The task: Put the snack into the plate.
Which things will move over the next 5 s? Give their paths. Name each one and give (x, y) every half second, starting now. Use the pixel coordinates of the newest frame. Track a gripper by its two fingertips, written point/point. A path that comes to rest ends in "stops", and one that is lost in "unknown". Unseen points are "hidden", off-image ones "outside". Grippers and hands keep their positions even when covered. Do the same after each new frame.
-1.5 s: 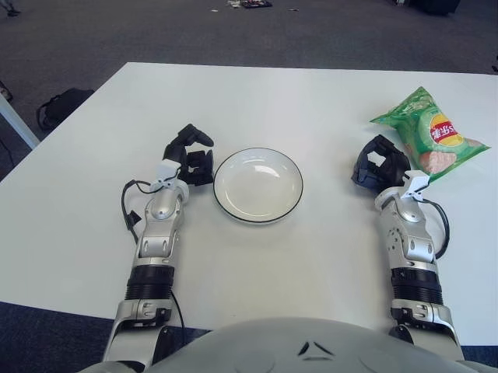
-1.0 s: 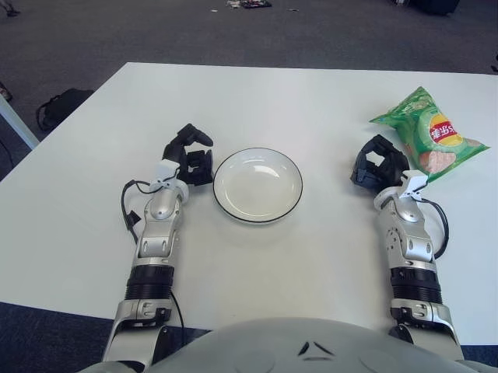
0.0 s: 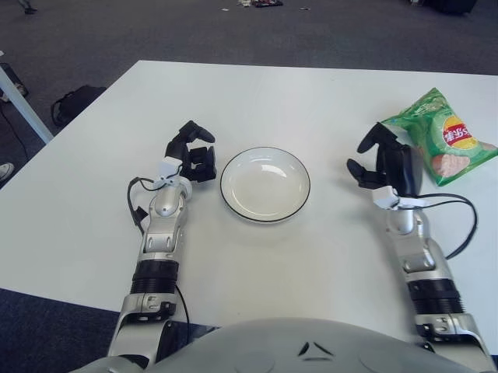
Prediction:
right gripper: (349, 160)/(359, 151) (369, 150)/(380, 139) (390, 139)/(402, 127) (423, 132)/(438, 115) (423, 126)/(440, 108) (422, 127)/(440, 98) (420, 128)/(439, 88) (418, 129)/(436, 83) (413, 134)/(425, 95) (409, 138)/(416, 105) (411, 138)/(420, 108)

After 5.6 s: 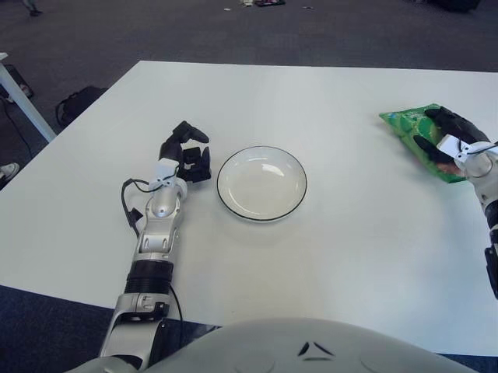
green bag of chips: (437, 141) (437, 141) (438, 139) (432, 134) (414, 127) (399, 127) (382, 120) (362, 103) (341, 92) (324, 104) (306, 116)
right gripper: (414, 138)/(425, 112) (413, 136)/(424, 120) (418, 133)/(427, 120) (418, 125)/(426, 110) (408, 115)/(414, 98) (394, 112)/(400, 94) (380, 103)/(385, 85) (362, 88)/(367, 68) (341, 78)/(344, 57) (321, 90)/(321, 70) (301, 102)/(298, 82)

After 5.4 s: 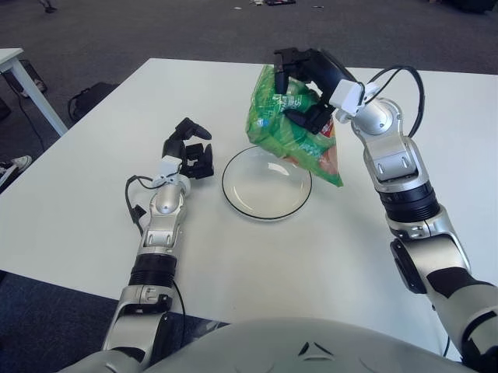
green bag of chips: (293, 125) (287, 138) (281, 151) (275, 164) (267, 170) stops
right gripper: (285, 112)/(280, 92) (277, 126)/(272, 108) (270, 140)/(263, 124) (262, 155)/(254, 140) (256, 154)/(246, 131) (274, 144)/(251, 99) (293, 134)/(257, 67) (304, 129)/(259, 51) (304, 129)/(259, 52) stops

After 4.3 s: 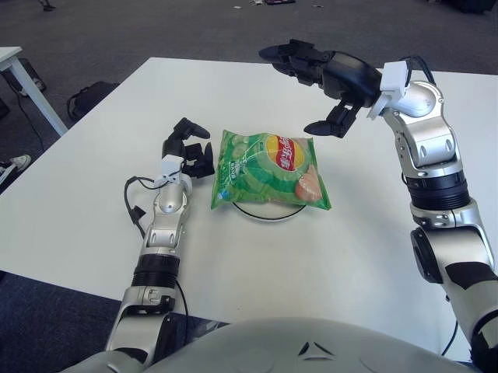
right gripper: (304, 129)/(259, 54) (302, 129)/(258, 55) (301, 130)/(257, 55) (300, 130)/(256, 56) (299, 128)/(257, 55) (317, 116)/(301, 57) (343, 105)/(345, 61) (364, 100)/(370, 64) (384, 94)/(392, 68) (397, 93)/(393, 76) (399, 100)/(389, 90)

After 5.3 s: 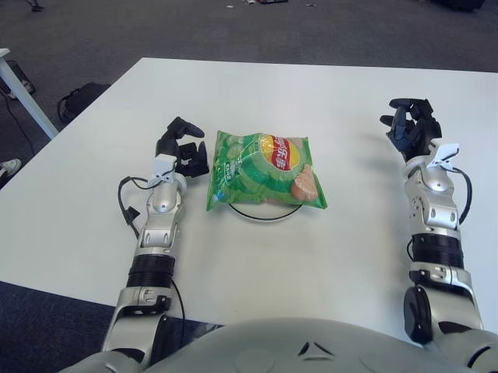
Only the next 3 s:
right gripper: (402, 107)/(390, 103) (385, 128)/(382, 127) (374, 148)/(376, 145) (367, 153)/(368, 149) (361, 157)/(362, 152) stops

